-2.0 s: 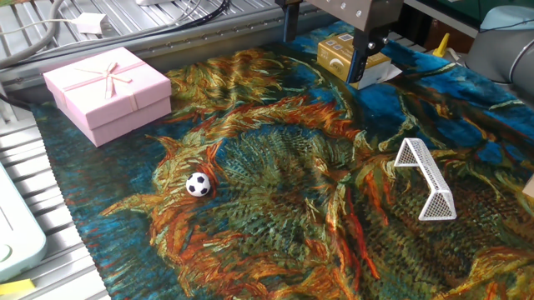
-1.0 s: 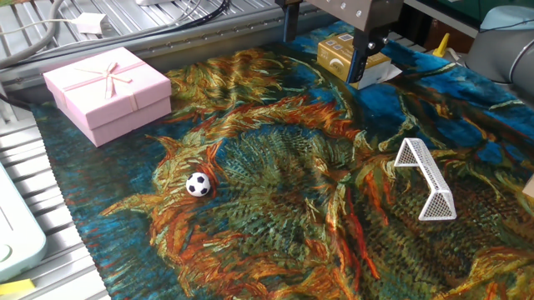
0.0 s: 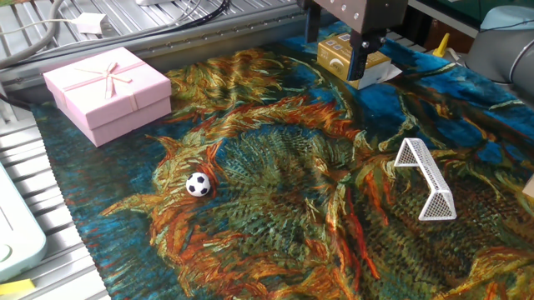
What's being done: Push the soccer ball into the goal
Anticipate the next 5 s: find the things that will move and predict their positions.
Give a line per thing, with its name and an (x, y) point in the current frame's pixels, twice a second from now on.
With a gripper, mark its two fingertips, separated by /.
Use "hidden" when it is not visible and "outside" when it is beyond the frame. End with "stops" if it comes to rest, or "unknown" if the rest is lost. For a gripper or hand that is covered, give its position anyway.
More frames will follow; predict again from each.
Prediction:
robot gripper: (310, 42)/(354, 79) (322, 47)/(345, 72) (325, 53)/(332, 61) (328, 60)/(332, 64) (334, 60)/(338, 64) (337, 59)/(341, 64) (324, 60)/(328, 65) (320, 62)/(324, 66) (318, 64)/(322, 68) (321, 72)/(324, 77) (331, 84)/(334, 89)

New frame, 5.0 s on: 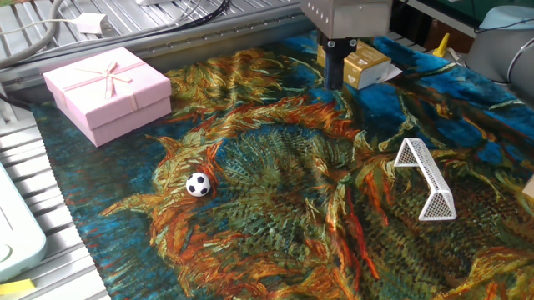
robot gripper: (331, 84)/(334, 89) (324, 80)/(327, 85) (317, 77)/(320, 81) (285, 67)/(287, 71) (235, 54)/(236, 58) (195, 43)/(196, 47) (164, 52)/(165, 57) (164, 77)/(165, 81) (170, 81)/(171, 86) (180, 78)/(180, 83) (197, 75)/(199, 79)

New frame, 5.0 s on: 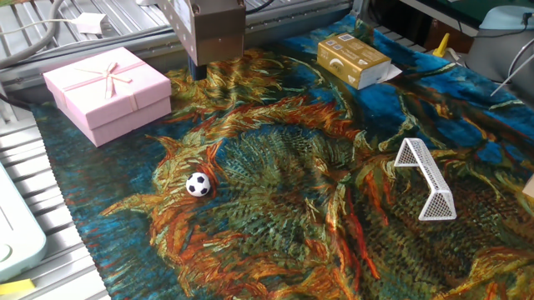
robot gripper: (197, 75)/(199, 79) (196, 75)/(197, 80) (194, 81)/(195, 86) (180, 102)/(182, 107) (171, 124)/(172, 129) (167, 146)/(168, 151) (165, 159)/(166, 164) (168, 169)/(169, 174) (172, 180)/(173, 185) (177, 186)/(178, 191) (184, 185)/(184, 190)

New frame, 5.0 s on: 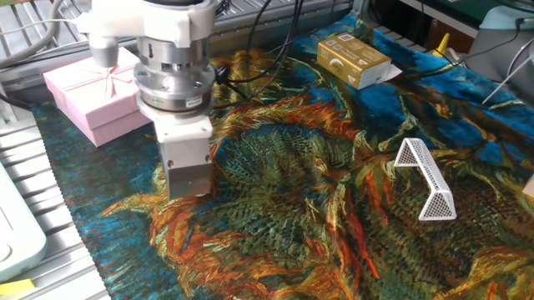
small black and white soccer ball: (200, 184) (209, 180) hidden hidden hidden hidden (240, 166) (246, 164) stops
robot gripper: (184, 185)/(184, 190) (192, 180)/(193, 185) (203, 183)/(204, 188) (211, 182)/(212, 187) (216, 176)/(217, 181) (221, 172)/(222, 177) (225, 167)/(226, 172) (230, 161)/(231, 166) (232, 159)/(234, 164) (231, 155)/(233, 160) (230, 152)/(231, 157)

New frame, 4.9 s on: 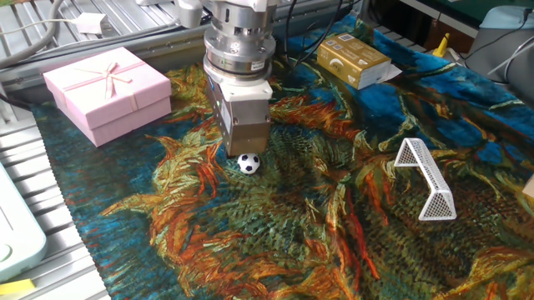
small black and white soccer ball: (249, 163) (249, 163) (249, 163) (249, 163) (250, 162) (254, 160) (262, 156) (272, 152) (275, 152) (281, 152) (290, 152)
robot gripper: (230, 152)/(232, 157) (228, 150)/(229, 155) (224, 148)/(226, 153) (223, 150)/(225, 155) (225, 155)/(228, 160) (234, 161)/(237, 166) (244, 159)/(247, 164) (254, 156)/(257, 161) (256, 148)/(259, 152) (262, 151)/(264, 155) (270, 152)/(273, 156)

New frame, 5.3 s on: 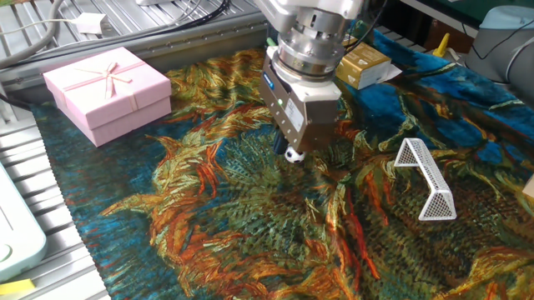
small black and white soccer ball: (295, 152) (298, 152) (300, 151) (303, 152) (306, 159) (310, 167) (310, 173) (307, 175) (306, 175) hidden hidden
robot gripper: (276, 150)/(279, 154) (278, 148)/(281, 152) (281, 144)/(283, 149) (284, 144)/(286, 148) (292, 149)/(295, 153) (301, 154)/(304, 158) (295, 158)/(298, 162) (273, 162)/(277, 166) (265, 173)/(269, 178) (266, 186)/(269, 191) (264, 185)/(267, 190)

